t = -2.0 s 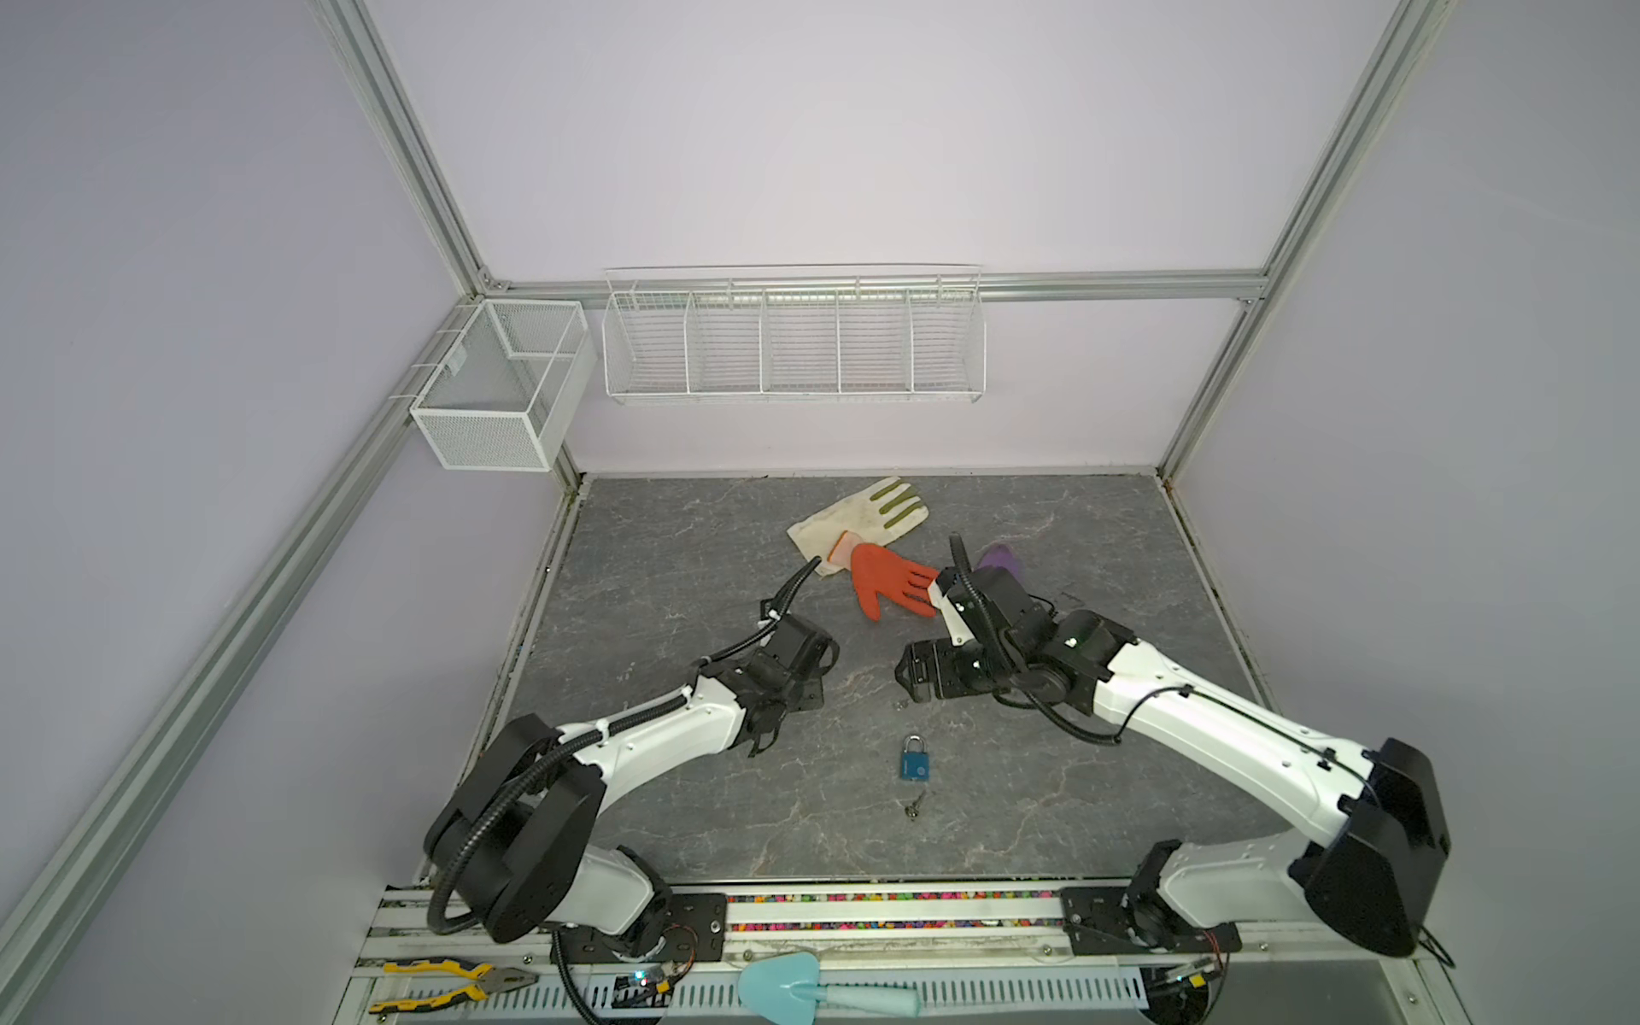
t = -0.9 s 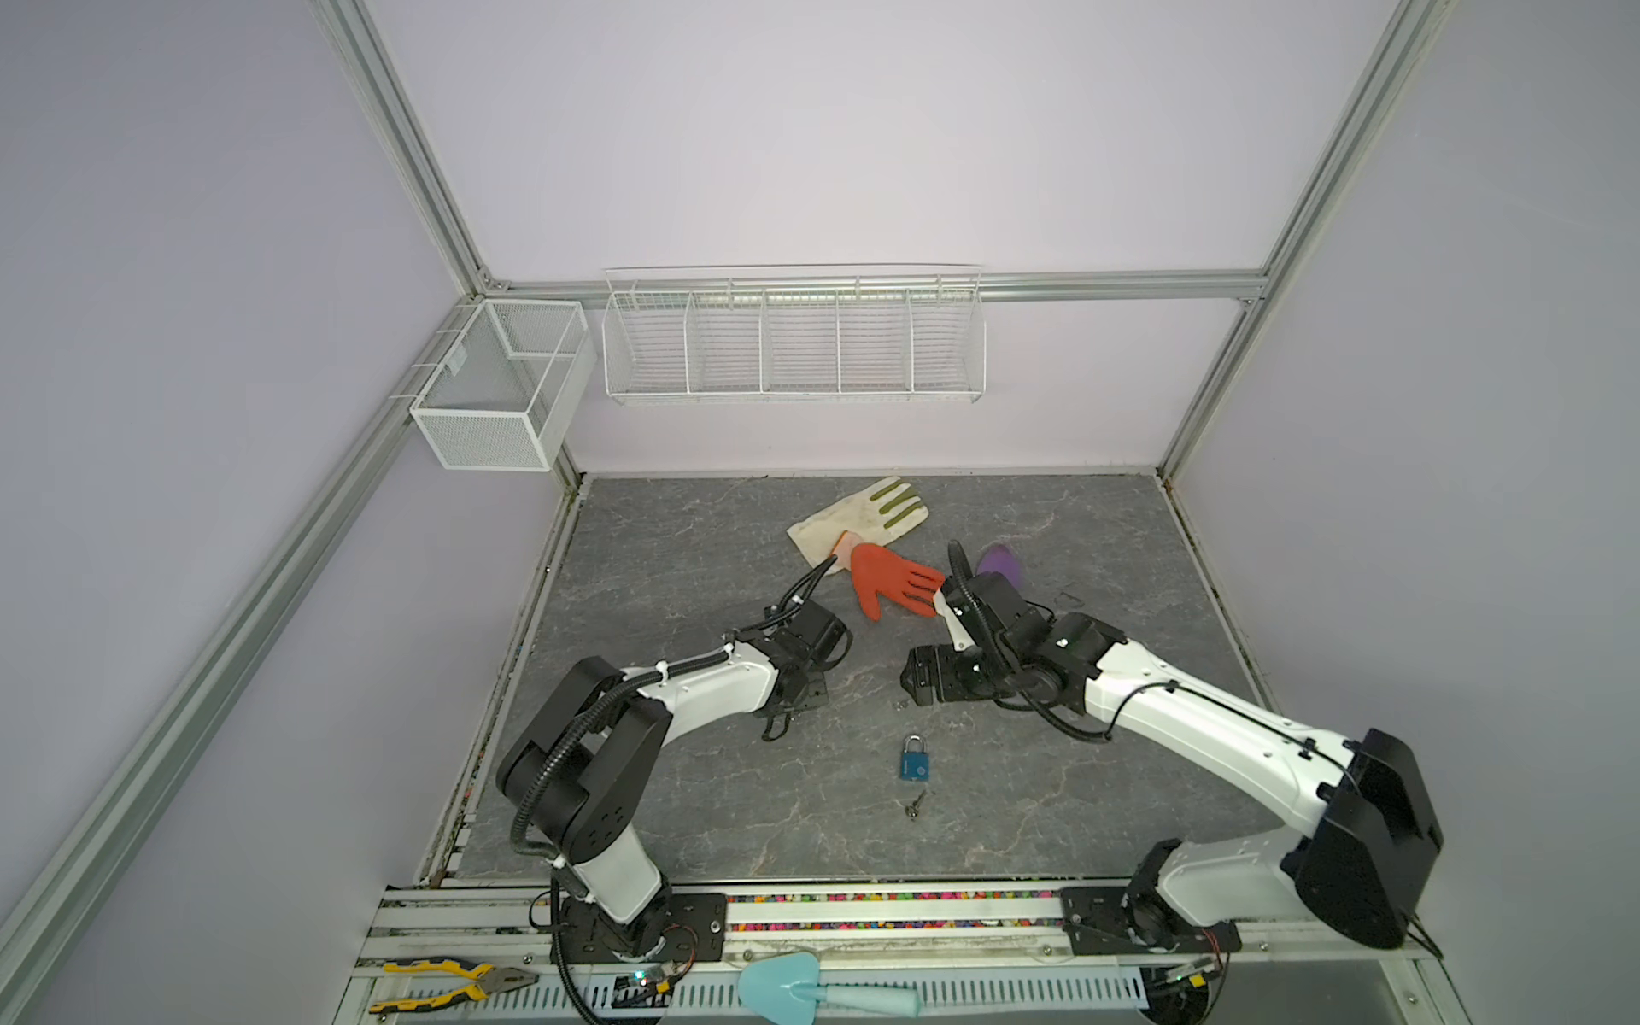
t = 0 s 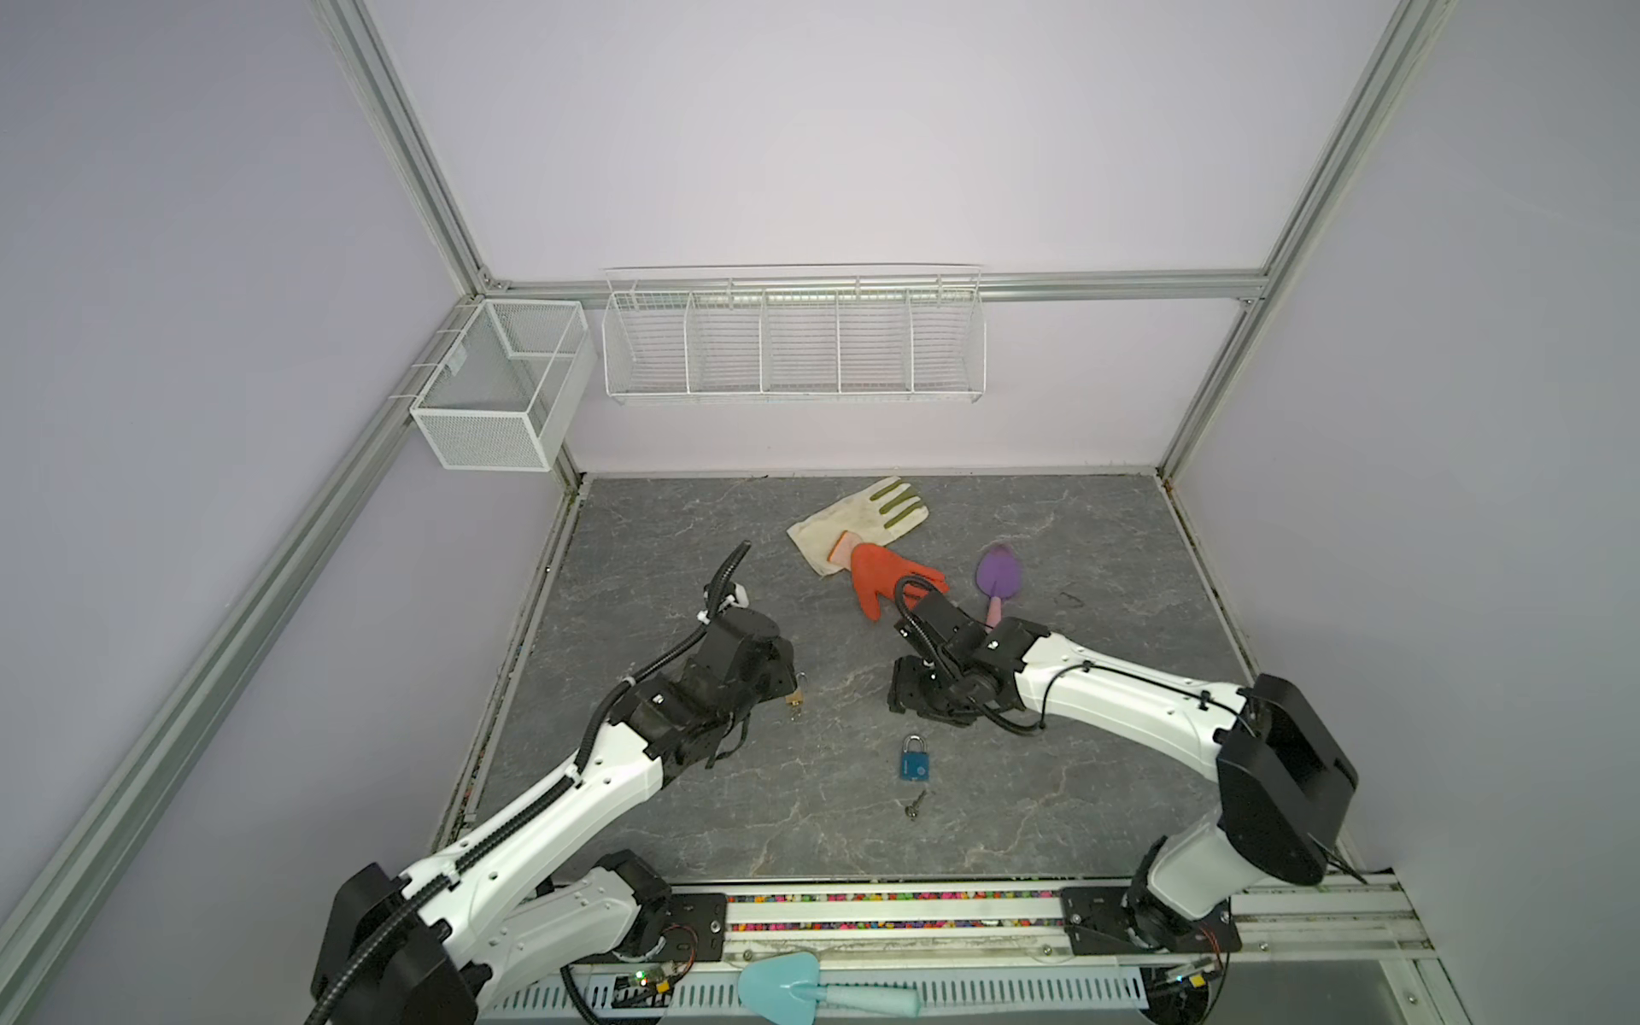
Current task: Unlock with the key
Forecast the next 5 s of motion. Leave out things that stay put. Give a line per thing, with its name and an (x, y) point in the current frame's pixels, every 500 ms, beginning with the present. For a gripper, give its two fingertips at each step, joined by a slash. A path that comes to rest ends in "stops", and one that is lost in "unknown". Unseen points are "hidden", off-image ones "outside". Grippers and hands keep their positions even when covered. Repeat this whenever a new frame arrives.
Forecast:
robot's right gripper: (890, 699)/(929, 708) (892, 704)/(920, 719) (889, 704)/(909, 716) (893, 704)/(905, 712) (896, 703)/(901, 706) (900, 704)/(903, 705) (905, 705)/(908, 706) (898, 695)/(909, 695) (879, 688)/(903, 684) (875, 701)/(900, 693) (876, 708)/(901, 699)

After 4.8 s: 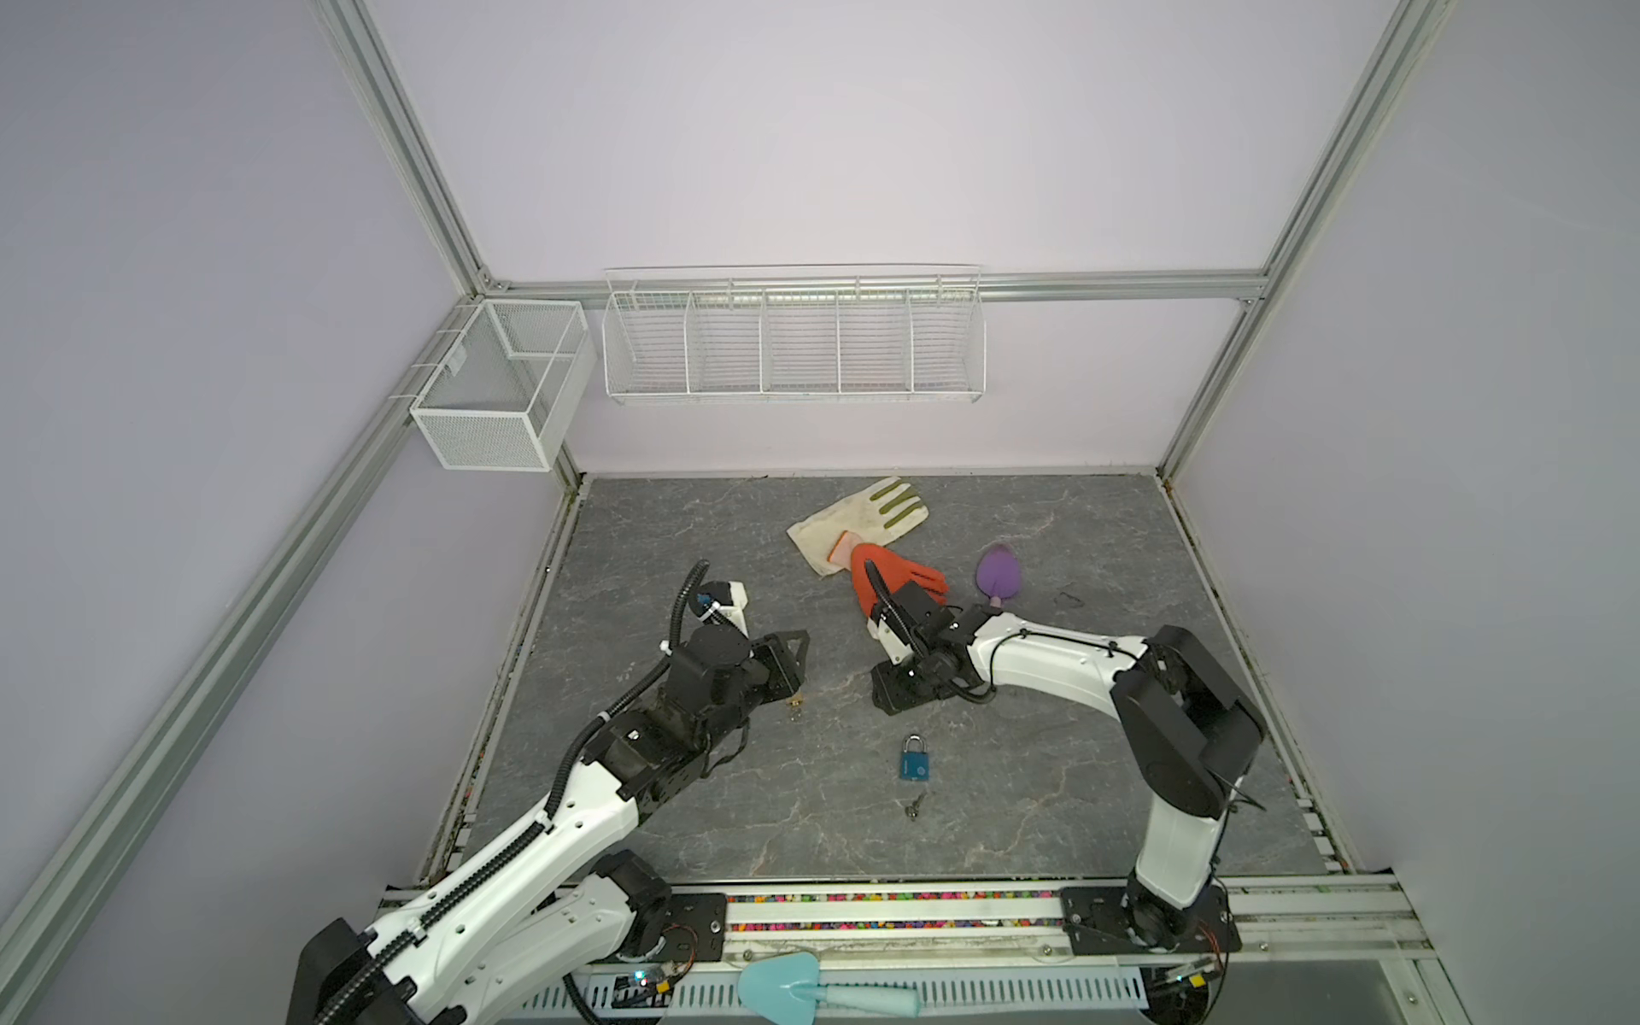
robot's left gripper: (778, 645)/(805, 636) (778, 647)/(804, 637) (777, 646)/(804, 637) (777, 646)/(804, 637) (777, 646)/(804, 637) (780, 648)/(807, 639) (782, 647)/(809, 637) (787, 654)/(811, 641) (814, 639)/(831, 623) (863, 626)/(878, 612) (884, 617)/(898, 605)
robot's right gripper: (874, 702)/(900, 694) (880, 713)/(905, 703) (892, 712)/(914, 699) (894, 710)/(910, 699) (895, 712)/(908, 703) (899, 709)/(905, 704) (900, 705)/(902, 703) (898, 702)/(900, 700) (903, 679)/(906, 677) (906, 647)/(909, 646) (899, 641)/(901, 640)

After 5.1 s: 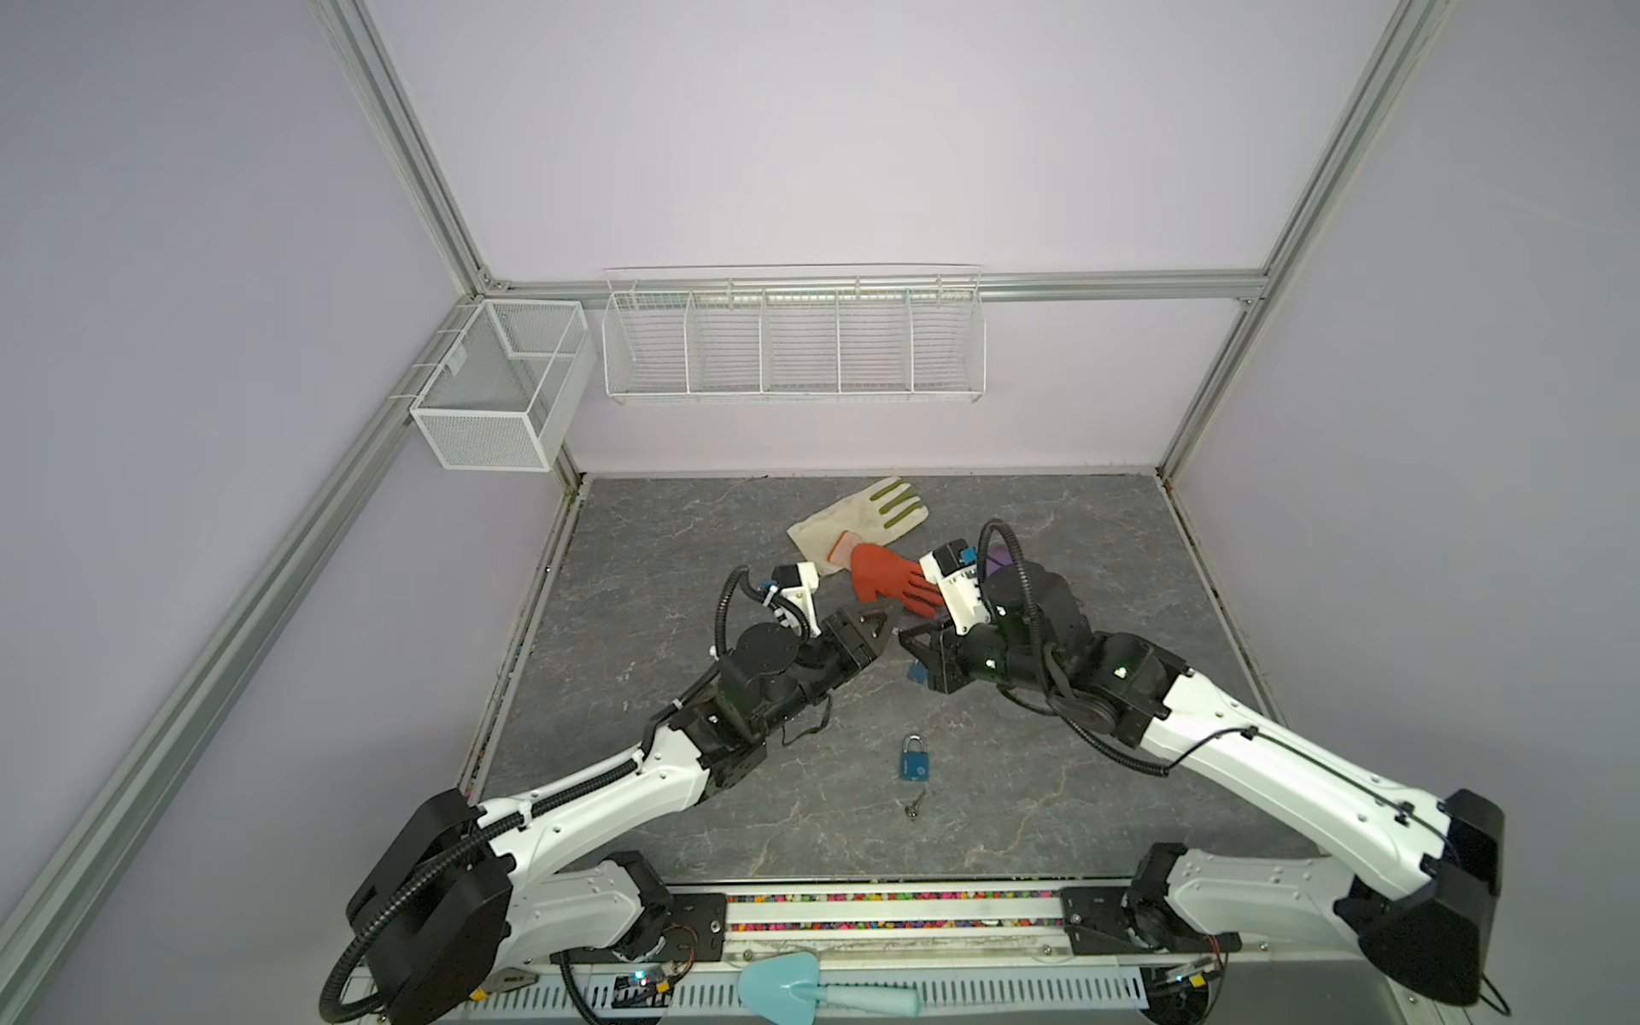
small silver key: (897, 630) (894, 628) (891, 625) (889, 623) (887, 623) (888, 623) (893, 619) (902, 608) (912, 598) stops
robot's left gripper: (886, 617)/(899, 604) (889, 613)/(900, 600) (888, 610)/(896, 594) (884, 606)/(889, 593) (885, 602)/(887, 598) (883, 601)/(884, 599) (890, 582)/(891, 581) (918, 562)/(920, 563) stops
robot's right gripper: (899, 639)/(902, 638) (900, 633)/(902, 632) (894, 629)/(896, 628) (891, 633)/(894, 632) (891, 635)/(894, 634) (892, 634)/(898, 630) (909, 619)/(925, 613) (907, 610)/(913, 605) (910, 598)/(913, 595) stops

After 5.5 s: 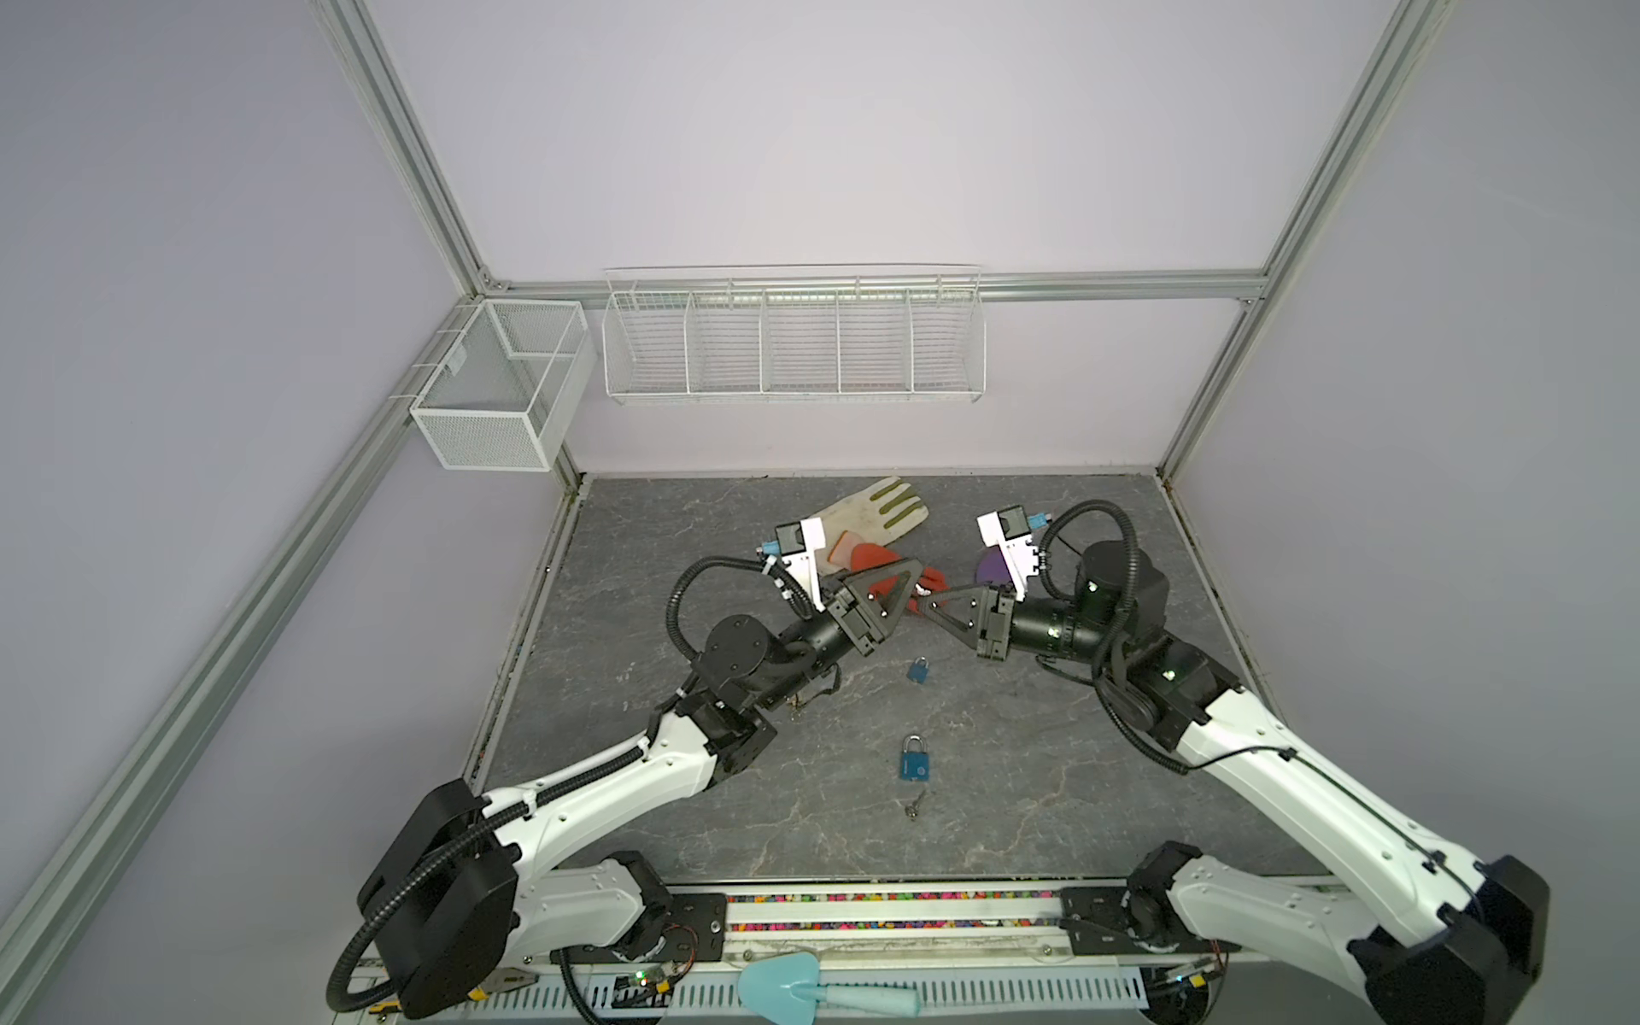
small silver key: (925, 602) (952, 611) (960, 660) hidden hidden hidden hidden hidden hidden hidden (951, 651)
robot's left gripper: (911, 564)/(920, 566) (878, 545)/(906, 543) (891, 614)/(926, 618) (911, 648)/(943, 660) (907, 662)/(934, 674) (913, 666)/(935, 675) (916, 669)/(935, 676) (913, 670)/(934, 677) (916, 672)/(932, 677) (910, 670)/(926, 672) (908, 609)/(924, 606)
robot's right gripper: (917, 603)/(918, 603) (954, 615)/(955, 615) (962, 680)/(964, 680) (971, 699)/(973, 699) (979, 699)/(982, 700) (982, 700)/(984, 701) (982, 700)/(984, 701) (983, 698)/(985, 699) (984, 698)/(986, 698) (987, 695)/(989, 695) (963, 678)/(965, 677)

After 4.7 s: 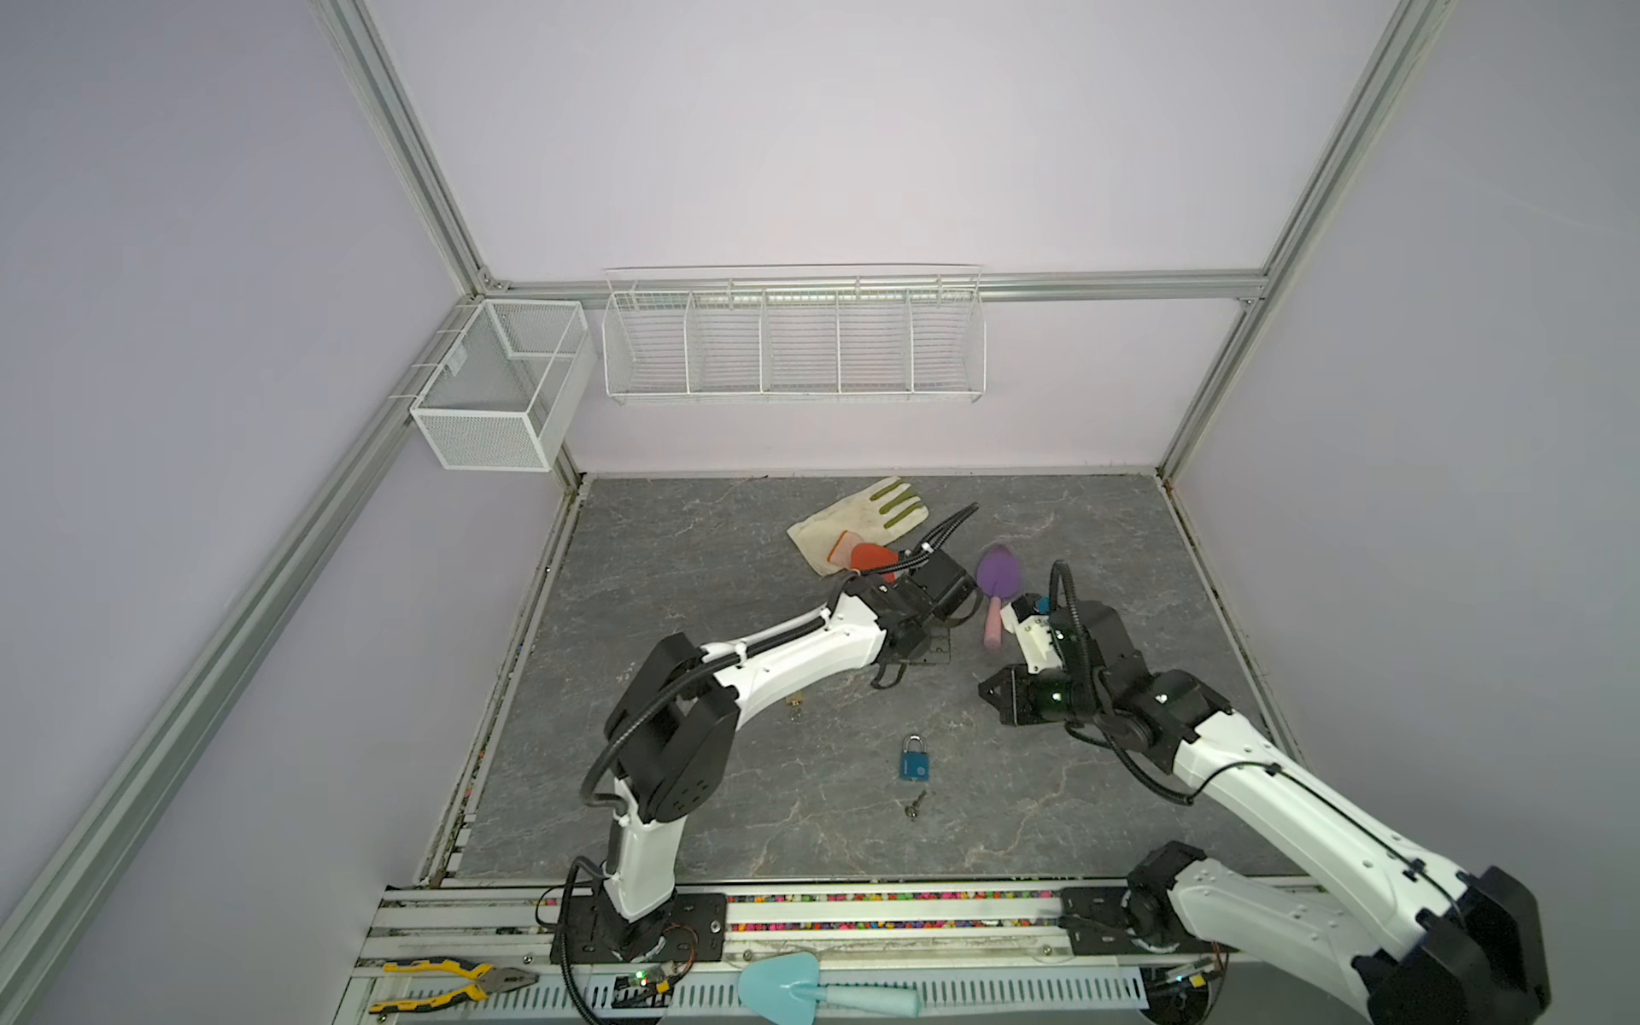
small silver key: hidden (951, 651) (919, 627) (905, 615) (902, 612) (899, 607) hidden hidden hidden (890, 593) (892, 587)
robot's left gripper: (911, 645)/(927, 645) (901, 603)/(916, 597) (889, 590)/(902, 581) (890, 589)/(902, 580) (889, 588)/(901, 578) (887, 587)/(899, 578) (885, 581)/(897, 572) (884, 582)/(897, 574) (879, 580)/(892, 574) (884, 572)/(895, 567) (884, 564)/(895, 560)
robot's right gripper: (980, 691)/(982, 691) (952, 661)/(955, 660) (917, 636)/(920, 635) (909, 623)/(912, 622) (905, 617)/(907, 616) (905, 614)/(908, 613) (900, 607)/(903, 607) (892, 601)/(894, 600) (885, 602)/(887, 601) (889, 597)/(891, 597) (891, 590)/(893, 589)

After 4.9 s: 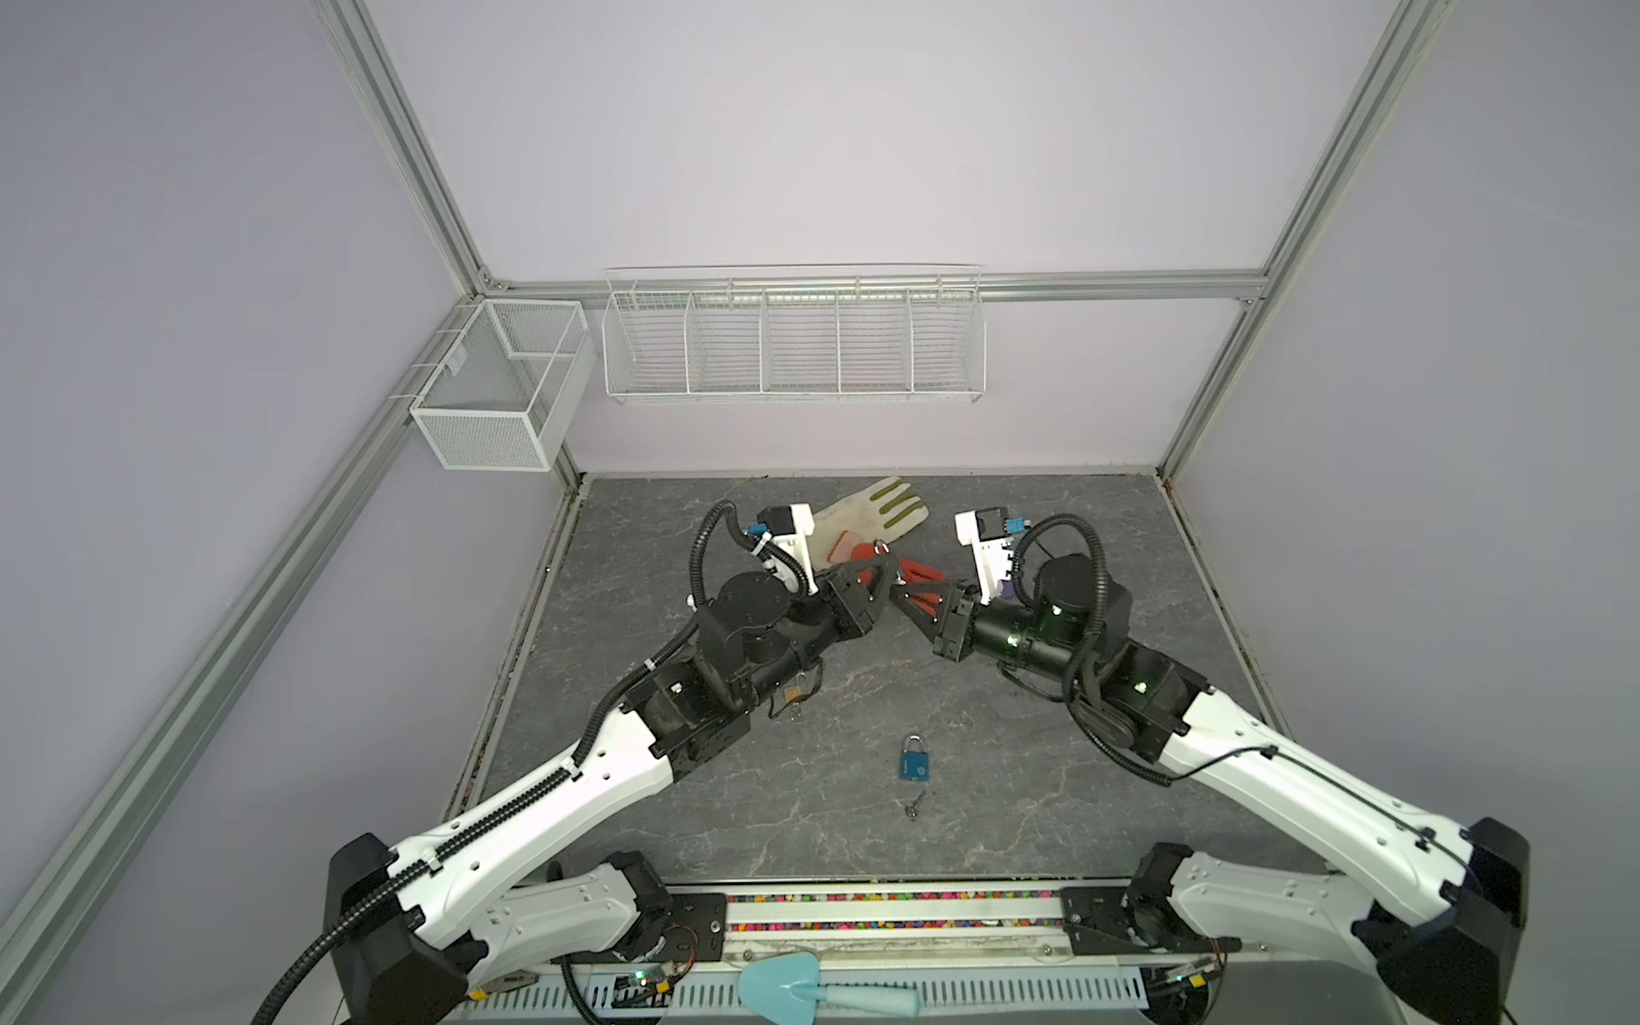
small blue padlock: (884, 574) (879, 574) (852, 594) (866, 631) (861, 640) (856, 641) (856, 648) (856, 647) (857, 644) (864, 646) hidden
robot's left gripper: (883, 565)/(894, 561) (877, 565)/(889, 563) (847, 601)/(862, 606) (857, 629)/(873, 639) (862, 626)/(878, 635) (853, 629)/(868, 639) (848, 638)/(864, 649) (848, 638)/(863, 649) (846, 636)/(861, 646) (846, 657)/(862, 662) (831, 683)/(846, 683)
robot's right gripper: (890, 591)/(892, 591) (896, 590)/(909, 585) (917, 594)/(957, 581) (886, 616)/(934, 599) (858, 615)/(912, 596) (859, 609)/(916, 588) (860, 611)/(917, 587) (874, 623)/(931, 595) (895, 626)/(953, 598) (930, 656)/(989, 635) (940, 679)/(997, 664)

